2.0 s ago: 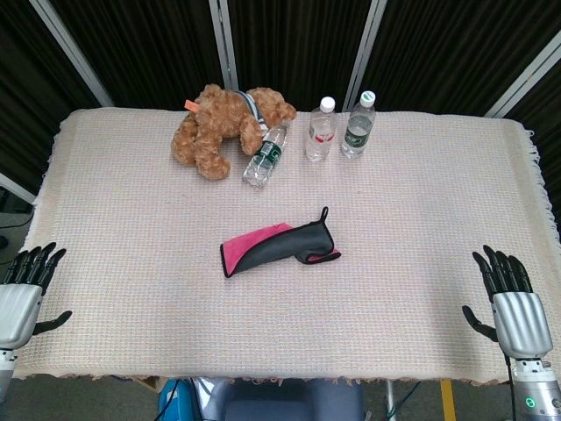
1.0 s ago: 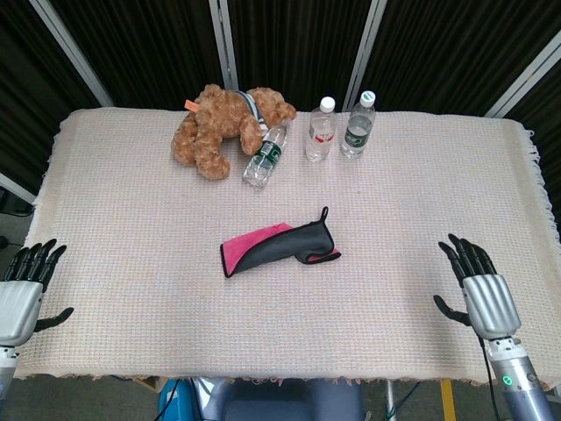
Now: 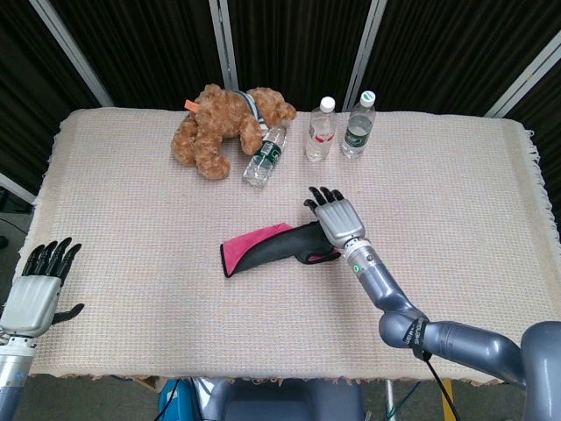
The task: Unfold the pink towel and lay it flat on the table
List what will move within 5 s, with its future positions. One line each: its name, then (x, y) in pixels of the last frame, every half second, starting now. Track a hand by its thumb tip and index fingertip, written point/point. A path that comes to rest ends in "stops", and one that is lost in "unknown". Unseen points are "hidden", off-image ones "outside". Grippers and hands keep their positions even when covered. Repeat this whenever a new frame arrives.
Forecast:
pink towel: (279, 246) (279, 246) (278, 247) (278, 247) (278, 247) (278, 247) (278, 247) (279, 246) (284, 239) (288, 222) (288, 190)
left robot hand: (83, 304)/(81, 245) (86, 306)/(84, 246) (89, 307)/(88, 247) (91, 308)/(90, 248) (92, 309)/(92, 248) (93, 310)/(93, 249) (94, 310)/(94, 250) (94, 310)/(93, 249) (111, 302)/(109, 245) (138, 286)/(137, 232) (157, 272)/(157, 219)
right robot hand: (318, 226)/(305, 203) (314, 233)/(308, 215) (311, 236)/(307, 224) (309, 236)/(306, 226) (310, 236)/(308, 225) (312, 235)/(309, 226) (313, 236)/(310, 228) (316, 227)/(313, 218) (317, 208)/(315, 197) (308, 184)/(306, 170) (301, 145)/(301, 127)

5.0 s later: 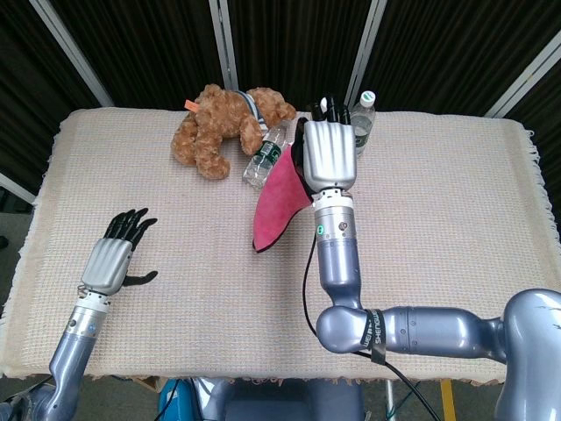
pink towel: (288, 190) (315, 177) (334, 183) (326, 193) (311, 196) (295, 199) (286, 192) (284, 195) (283, 194) (281, 200) (280, 201)
left robot hand: (157, 272)/(157, 219) (170, 275)/(173, 222) (173, 275)/(175, 223) (182, 268)/(184, 216) (197, 262)/(197, 210) (197, 262)/(197, 210) (214, 245)/(210, 189) (250, 233)/(248, 175) (251, 235)/(251, 181) (258, 228)/(257, 177) (260, 221)/(256, 169)
right robot hand: (301, 145)/(301, 127) (324, 137)/(328, 122) (349, 140)/(352, 127) (335, 161)/(338, 148) (316, 170)/(318, 153) (300, 177)/(299, 153) (300, 174)/(301, 150) (298, 173)/(297, 148) (299, 173)/(298, 149) (295, 180)/(294, 154) (290, 186)/(289, 161)

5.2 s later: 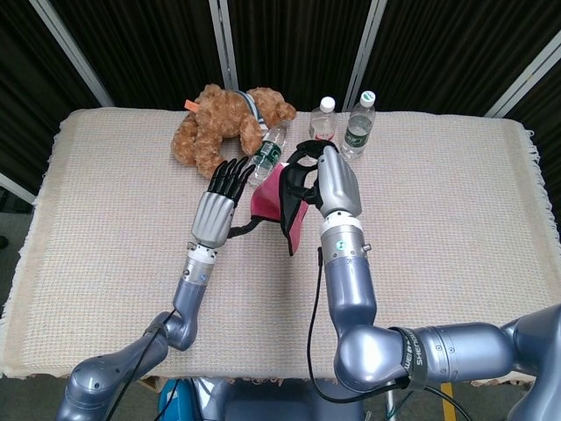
pink towel: (280, 202) (272, 207) (273, 209) (271, 211) (263, 210) (262, 207) (263, 203) (263, 202) (266, 204) (272, 205) (273, 205)
left robot hand: (261, 218)/(255, 166) (263, 231)/(259, 177) (261, 227)/(259, 169) (258, 227)/(251, 165) (237, 222)/(226, 158) (225, 212)/(218, 154) (215, 203)/(215, 158) (210, 199)/(214, 172) (211, 197)/(214, 176) (216, 196)/(219, 173) (224, 191)/(228, 169)
right robot hand: (288, 189)/(287, 163) (280, 190)/(278, 163) (281, 194)/(279, 167) (279, 198)/(276, 171) (283, 199)/(280, 171) (289, 198)/(286, 170) (297, 193)/(294, 166) (301, 193)/(297, 166) (308, 198)/(305, 171) (321, 210)/(314, 184) (319, 212)/(312, 187)

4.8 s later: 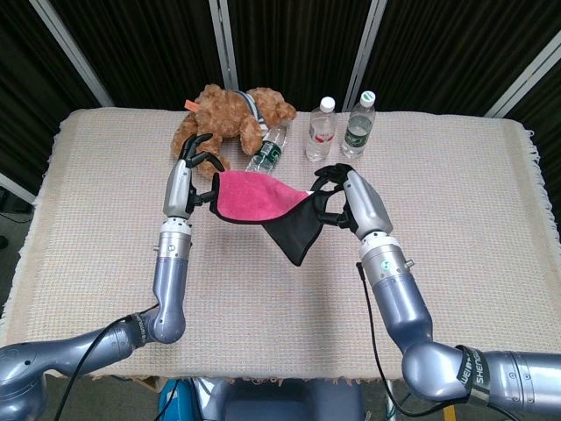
pink towel: (271, 209) (275, 200) (285, 186) (297, 166) (304, 201) (297, 243) (290, 261) (288, 274) (285, 284) (284, 291) (285, 294)
left robot hand: (218, 193)/(223, 171) (232, 188)/(237, 167) (249, 177)/(253, 157) (266, 173)/(269, 154) (272, 218)/(274, 199) (266, 254)/(265, 243) (251, 281)/(252, 268) (244, 296)/(245, 284) (237, 307)/(239, 295) (235, 317)/(238, 305) (238, 323)/(241, 312)
right robot hand: (318, 216)/(311, 190) (321, 207)/(314, 182) (321, 177)/(316, 154) (323, 150)/(316, 126) (341, 199)/(335, 176) (339, 249)/(334, 243) (346, 278)/(341, 273) (345, 297)/(339, 292) (343, 312)/(338, 306) (342, 322)/(339, 316) (343, 328)/(339, 322)

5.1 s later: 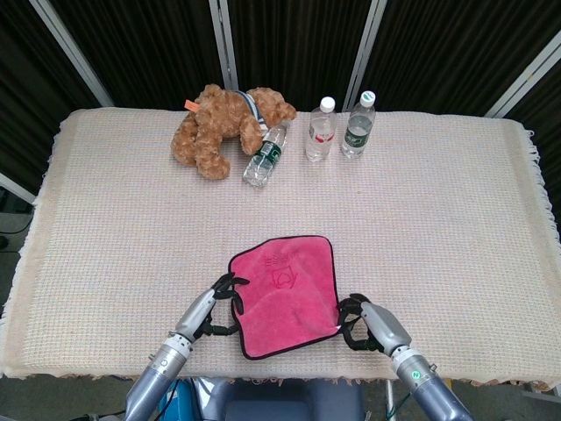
left robot hand: (238, 325)/(242, 314) (238, 331)/(242, 319) (243, 335)/(248, 310) (236, 325)/(242, 284) (216, 295)/(227, 261) (208, 277)/(224, 259) (221, 285)/(228, 263) (226, 276)/(229, 259) (238, 274)/(241, 261) (230, 274)/(235, 258) (230, 275)/(235, 259)
right robot hand: (344, 329)/(339, 324) (341, 336)/(336, 331) (338, 347)/(329, 307) (334, 357)/(328, 302) (340, 347)/(336, 288) (358, 326)/(358, 269) (366, 318)/(369, 262) (366, 317)/(370, 261) stops

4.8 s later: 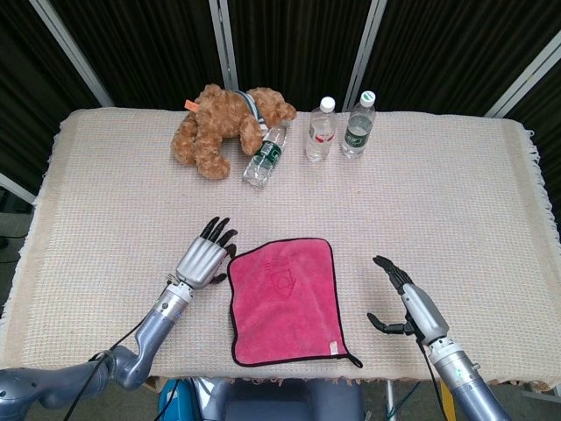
pink towel: (285, 303) (286, 303) (287, 303) (286, 303) (283, 303) (281, 302) (278, 301) (276, 299) stops
left robot hand: (226, 275)/(232, 258) (235, 274)/(239, 261) (237, 274)/(240, 263) (234, 270)/(237, 264) (224, 267)/(227, 261) (218, 265)/(222, 259) (214, 262)/(217, 255) (209, 261)/(212, 253) (206, 262)/(214, 247) (202, 267)/(225, 226) (196, 260)/(216, 216)

